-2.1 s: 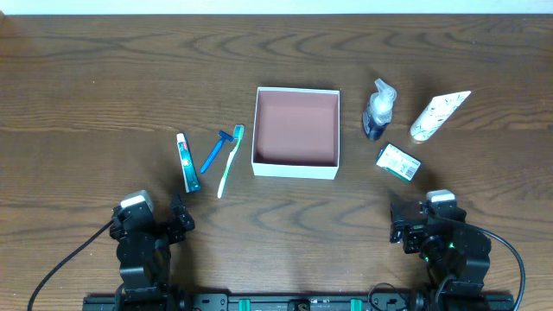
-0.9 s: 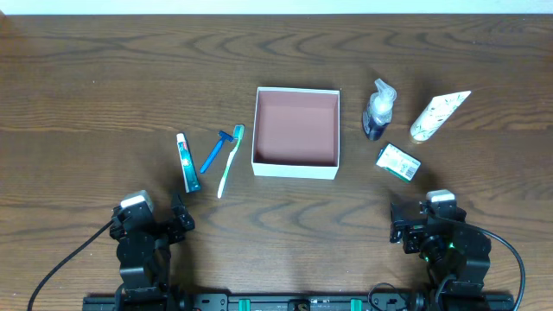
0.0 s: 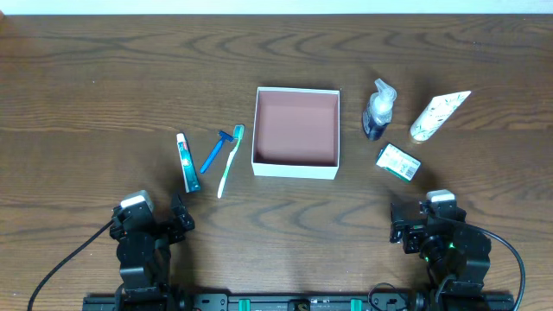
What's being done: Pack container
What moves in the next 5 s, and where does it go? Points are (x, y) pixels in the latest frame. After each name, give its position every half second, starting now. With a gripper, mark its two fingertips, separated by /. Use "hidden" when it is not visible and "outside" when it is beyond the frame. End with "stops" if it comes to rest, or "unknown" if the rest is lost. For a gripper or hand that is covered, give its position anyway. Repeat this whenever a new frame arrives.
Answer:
robot's right gripper: (393, 205)/(436, 199) (393, 205)/(436, 199) (394, 203)/(438, 197) (388, 199)/(430, 191) (407, 169)/(455, 164) (407, 127)/(453, 126) (431, 90)/(482, 92) (433, 96)/(473, 99) (433, 94)/(466, 118) (439, 90)/(462, 117) (439, 95)/(456, 116)

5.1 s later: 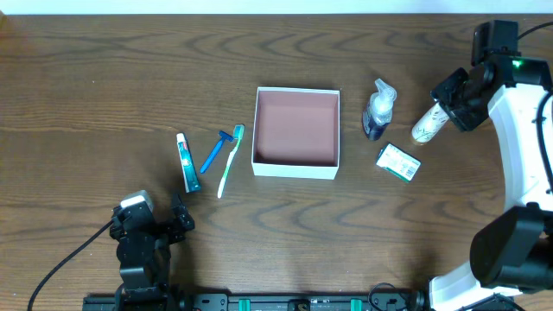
white patterned lotion tube: (438, 116) (439, 116) (440, 117) (399, 99) (347, 77) (321, 104) (316, 104) stops
robot's right gripper: (438, 99)/(452, 117) (444, 104)/(450, 111) (448, 107)/(450, 109) (457, 77)/(458, 78) (358, 70)/(359, 70) (326, 96)/(326, 96) (315, 91)/(335, 92) (312, 70)/(351, 69) (398, 54)/(446, 64) (375, 72)/(416, 67) (370, 89)/(398, 84)

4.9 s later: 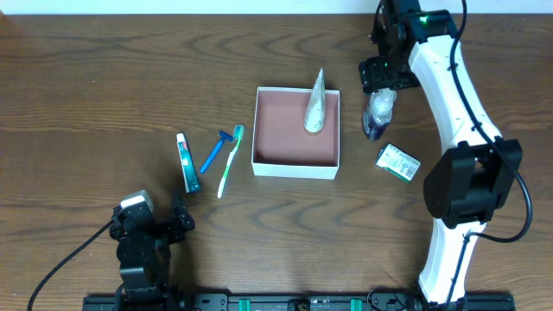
clear pump bottle with dark blue liquid: (378, 111) (378, 111) (378, 110) (379, 108) (379, 98) (358, 88) (310, 99) (282, 113) (275, 120) stops
robot's right gripper: (368, 89)/(400, 83) (373, 100)/(399, 96) (372, 109)/(396, 105) (373, 111)/(391, 109) (380, 97)/(399, 96) (359, 84)/(381, 81) (293, 102)/(314, 96) (271, 113)/(289, 109) (258, 109)/(288, 102) (319, 88)/(366, 81) (393, 116)/(442, 124)

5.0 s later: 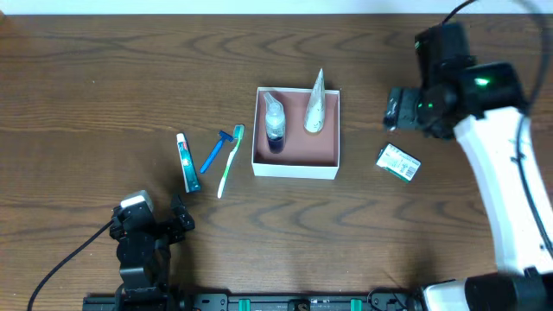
small green and white soap box: (398, 162) (398, 162) (397, 164) (395, 166) (397, 166) (390, 165) (342, 161) (319, 154) (305, 146) (302, 152) (302, 154)
robot's left gripper: (133, 204)/(175, 191) (133, 204)/(175, 191) (133, 204)/(175, 191) (133, 204)/(175, 191) (133, 204)/(175, 191) (133, 204)/(175, 191) (133, 204)/(175, 191) (133, 204)/(175, 191) (133, 204)/(175, 191) (133, 204)/(175, 191) (143, 199)/(185, 189)
robot's right gripper: (393, 116)/(442, 124) (378, 147)/(420, 145) (375, 173)/(406, 153) (377, 175)/(407, 158) (383, 169)/(401, 164) (384, 153)/(404, 153) (330, 160)/(348, 150) (310, 146)/(320, 128) (301, 154)/(308, 135) (302, 154)/(318, 127) (381, 91)/(422, 100)

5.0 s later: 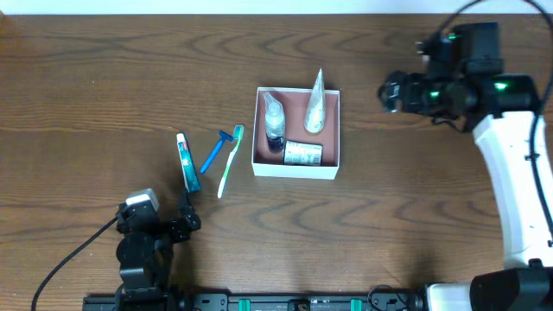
teal toothpaste tube: (188, 163) (188, 163) (188, 163) (188, 163) (188, 163) (187, 165) (184, 169) (204, 148) hidden hidden hidden
robot's left gripper: (143, 199)/(185, 189) (154, 188)/(195, 180) (164, 146)/(202, 138) (166, 157)/(202, 150) (170, 156)/(198, 151) (178, 155)/(190, 153) (180, 160)/(186, 159) (194, 124)/(199, 125) (277, 136)/(279, 140) (303, 132)/(306, 143) (285, 126)/(303, 167)
robot's right gripper: (381, 91)/(422, 100) (395, 94)/(433, 110) stops

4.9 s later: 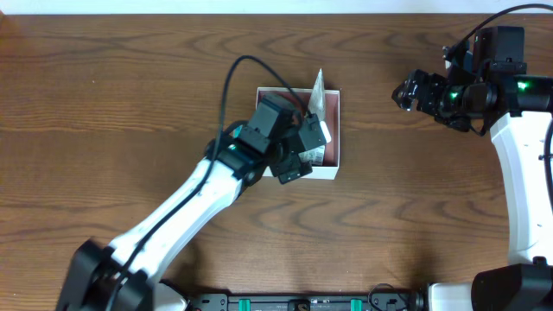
blue disposable razor: hidden (216, 150) (216, 150) (216, 150) (214, 150) (210, 141) (206, 124) hidden hidden (306, 171) (306, 171)
robot's left gripper: (293, 121)/(308, 161) (200, 122)/(240, 146) (186, 137)/(222, 147) (196, 142)/(219, 150) (199, 147)/(219, 154) (208, 155)/(209, 155) (213, 122)/(215, 122) (285, 153)/(285, 154) (306, 138)/(310, 166) (251, 113)/(280, 152) (195, 129)/(234, 139)

